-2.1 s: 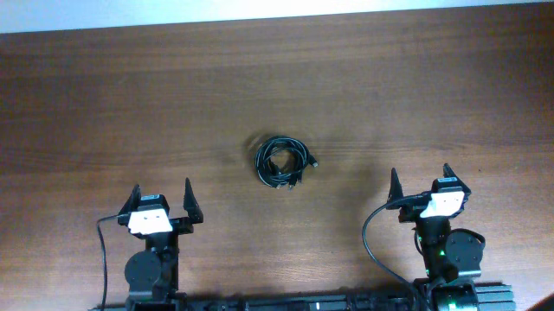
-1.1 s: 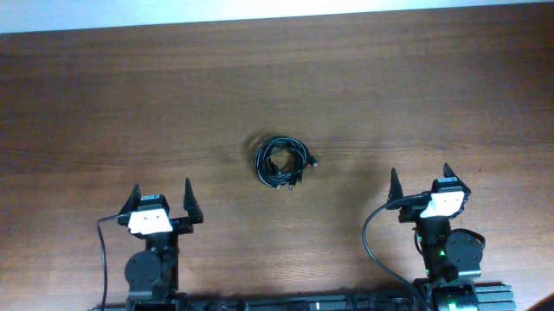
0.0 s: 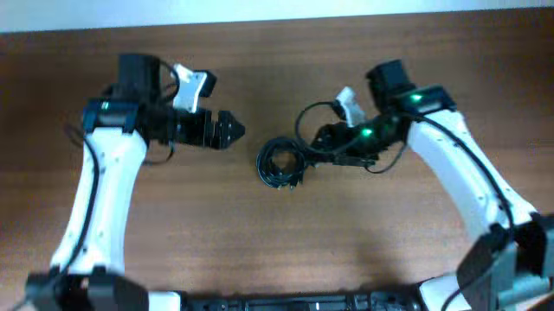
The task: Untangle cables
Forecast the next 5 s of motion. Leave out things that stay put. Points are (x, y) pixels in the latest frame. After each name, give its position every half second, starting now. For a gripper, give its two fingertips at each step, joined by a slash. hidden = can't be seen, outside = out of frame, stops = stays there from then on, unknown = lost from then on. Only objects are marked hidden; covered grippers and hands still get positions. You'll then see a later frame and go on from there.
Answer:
black cable: (283, 162) (282, 162) (276, 163) (272, 165) (273, 165) (275, 164) (278, 165) (279, 167) (280, 166) stops
black cable: (283, 162) (282, 162) (276, 164) (272, 166) (273, 167) (278, 167) (282, 168) (281, 169) (282, 169) (284, 172) (290, 192)
black cable with silver plug: (283, 162) (282, 162) (276, 164) (272, 166) (273, 167) (278, 167) (282, 168) (281, 169) (282, 169) (284, 172) (292, 192)
robot's left gripper: (208, 122)/(243, 129) (198, 145)/(234, 135) (194, 146)/(230, 133) (221, 140)/(251, 131) (206, 146)/(240, 133) (231, 143)/(264, 137) (237, 137)/(247, 125) (153, 163)/(176, 130) (152, 162)/(176, 130) (162, 157)/(186, 125) (195, 129)/(211, 109)
robot's right gripper: (310, 154)/(335, 158) (288, 159)/(312, 167) (297, 170)/(297, 170) (279, 154)/(305, 159) (274, 154)/(274, 154) (335, 66)/(336, 66) (274, 130)/(300, 127) (237, 139)/(270, 124) (243, 140)/(254, 134) (219, 88)/(219, 88) outside

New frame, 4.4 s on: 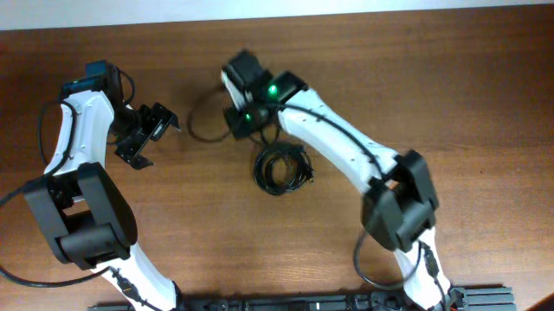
black cable: (281, 165) (283, 165) (286, 164) (277, 146) (262, 117) (242, 94) (220, 97) (211, 86) (180, 76) (145, 92) (113, 104)
black cable: (282, 168) (289, 188) (296, 207) (294, 196) (287, 165) (272, 138) (242, 135) (248, 132) (275, 132) (299, 163) (309, 175)
black cable with silver plug: (282, 168) (290, 188) (298, 208) (298, 196) (293, 162) (280, 133) (249, 130) (252, 125) (266, 122) (271, 150) (273, 161)
robot's left gripper: (153, 162)/(177, 129) (194, 129)/(210, 109) (251, 96)/(259, 117) (305, 109)/(304, 134) (291, 99)/(291, 99) outside outside outside outside (120, 7)/(120, 7) (52, 82)/(86, 62)
robot's right gripper: (237, 126)/(237, 126) outside outside outside outside (287, 91)/(330, 91) (274, 111)/(305, 97) (260, 107)/(260, 107) (312, 133)/(313, 133) (285, 147)/(317, 138) (279, 149)/(323, 137)

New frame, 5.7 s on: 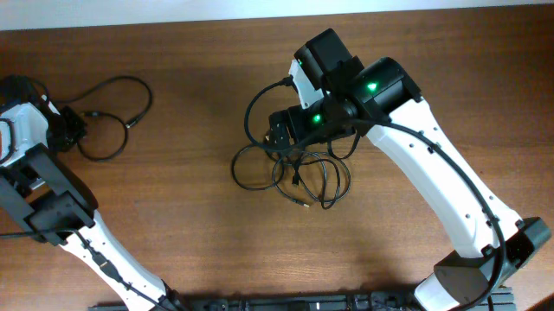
black cable: (103, 116) (120, 67) (121, 62) stops
black cable: (309, 175) (309, 175) (309, 175) (304, 168) (276, 134) (254, 105) (235, 96) (138, 92) (36, 131) (54, 128) (65, 128)
black cable with silver plug: (273, 161) (273, 161) (273, 161) (274, 155) (281, 129) (295, 111) (329, 121) (324, 124) stops
robot's left gripper: (73, 142)/(81, 135) (115, 56)/(120, 49) (179, 90)/(202, 74) (301, 146)/(340, 161) (333, 187)/(333, 187) (328, 50)/(328, 50) (330, 60)/(330, 60) (106, 9)/(106, 9) (6, 81)/(7, 79) (74, 137)/(102, 106) (44, 107)/(74, 76)
robot's right gripper: (273, 142)/(315, 130) (273, 147)/(316, 136) (344, 109)/(392, 117) (468, 101)/(511, 130) stops

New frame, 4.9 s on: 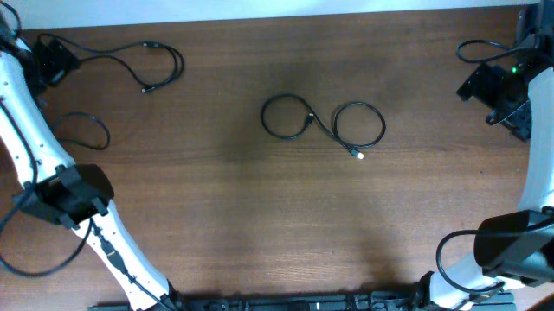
black cable with silver plug: (324, 124) (324, 124) (324, 124) (324, 124) (324, 124) (323, 124) (322, 125) (328, 130) (331, 135) (334, 144) (351, 161)
robot's left gripper: (49, 103)/(80, 70) (96, 128)/(96, 128) (37, 99)/(71, 66) (41, 135)/(49, 123) (10, 52)/(24, 13) (315, 96)/(351, 105) (294, 119)/(329, 129) (321, 136)/(355, 143) (336, 140)/(342, 142) (294, 91)/(294, 91) (327, 160)/(364, 170)

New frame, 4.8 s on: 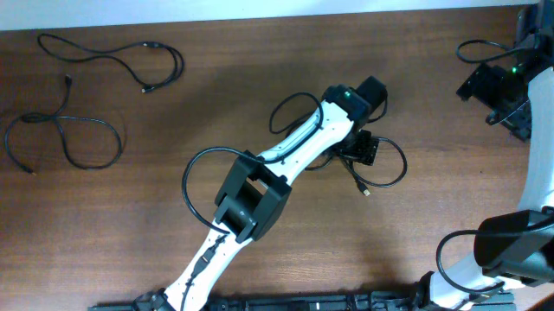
black cable: (63, 135) (63, 135) (63, 135) (60, 138) (59, 141) (59, 143) (59, 143) (59, 143) (59, 143) (52, 131) (52, 131)
black cable with silver plug: (353, 158) (348, 168) (193, 122) (59, 128) (74, 171) (82, 197) (82, 198) (82, 198) (82, 199) (80, 190) (80, 190)
robot's left gripper: (332, 154)/(363, 161) (342, 165)/(342, 165) (265, 82)/(265, 82) (33, 55)/(33, 55) outside outside (60, 205)/(76, 174) (74, 181)/(82, 170) (108, 189)/(108, 189) (90, 134)/(90, 134) (67, 162)/(67, 162)

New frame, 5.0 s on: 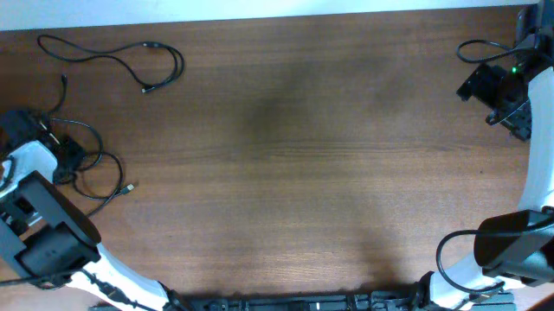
black cable with silver plug: (80, 190) (88, 196) (99, 206) (99, 206) (99, 206) (97, 193) stops
robot's left gripper: (67, 162)/(67, 162) (67, 171)/(67, 171) (91, 172)/(91, 172) (69, 135)/(69, 135) (45, 268)/(45, 268) (22, 210)/(22, 210) (68, 95)/(74, 84) (148, 75)/(186, 67) stops
robot's right gripper: (468, 101)/(510, 130) (468, 101)/(510, 130) (468, 101)/(510, 130) (468, 101)/(510, 130) (468, 101)/(510, 130) (468, 101)/(510, 130) (468, 101)/(510, 130) (414, 117)/(456, 139) (421, 231)/(476, 228) (434, 213)/(493, 207) (404, 166)/(452, 165)

